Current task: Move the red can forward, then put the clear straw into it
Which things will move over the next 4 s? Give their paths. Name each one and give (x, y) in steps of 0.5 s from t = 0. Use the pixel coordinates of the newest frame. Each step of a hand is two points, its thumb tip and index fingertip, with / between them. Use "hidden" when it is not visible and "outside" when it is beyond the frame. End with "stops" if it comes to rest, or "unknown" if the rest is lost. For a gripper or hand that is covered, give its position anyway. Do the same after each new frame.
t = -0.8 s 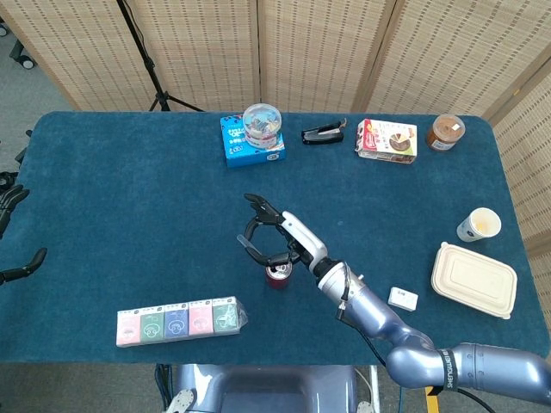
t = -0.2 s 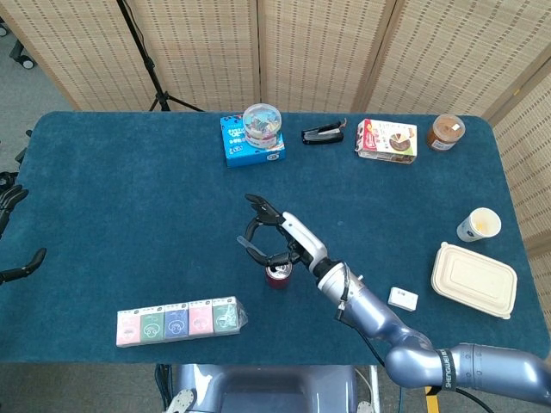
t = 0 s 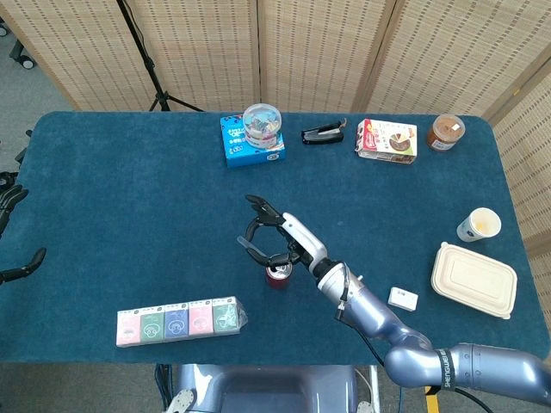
clear straw: (251, 248) (253, 248) (256, 250) (258, 250) (260, 252) (263, 256) (269, 259) (273, 263) (273, 266)
left robot hand: (44, 249)/(28, 191) (45, 249)/(28, 191) (47, 250)/(31, 193) (47, 250)/(32, 193) (48, 251)/(34, 194) (49, 251)/(34, 194) stops
right robot hand: (247, 249)/(247, 243) (251, 250)/(251, 244) (253, 250)/(253, 244) (255, 252)/(255, 246) (258, 255)/(258, 248) (262, 258)/(262, 251) (267, 261)/(263, 254) (271, 261)/(261, 243) (295, 265)/(282, 212)

